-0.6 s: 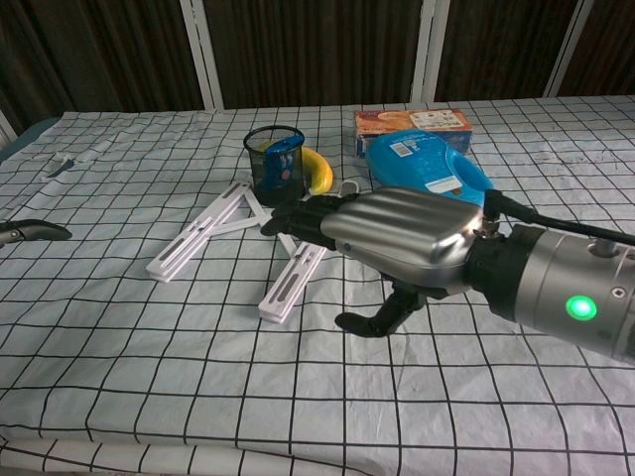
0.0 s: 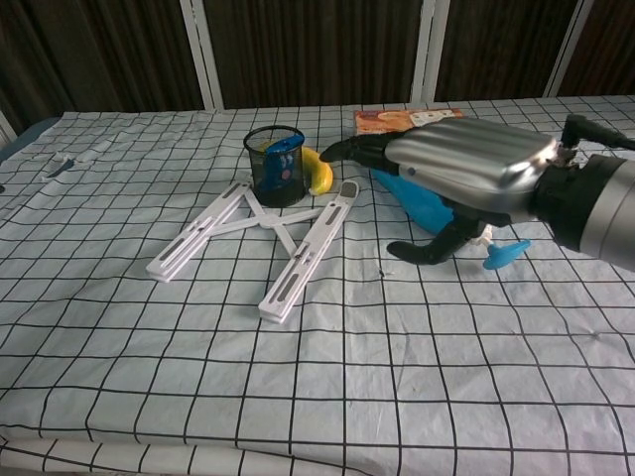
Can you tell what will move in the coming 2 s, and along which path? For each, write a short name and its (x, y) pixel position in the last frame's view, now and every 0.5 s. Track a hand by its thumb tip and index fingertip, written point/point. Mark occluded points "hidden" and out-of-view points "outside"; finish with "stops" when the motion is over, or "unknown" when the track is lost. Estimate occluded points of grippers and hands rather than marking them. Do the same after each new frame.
right robot hand: (388, 247)/(320, 158) (522, 134)/(484, 100) (514, 152)/(475, 127) (518, 151)/(474, 125) outside

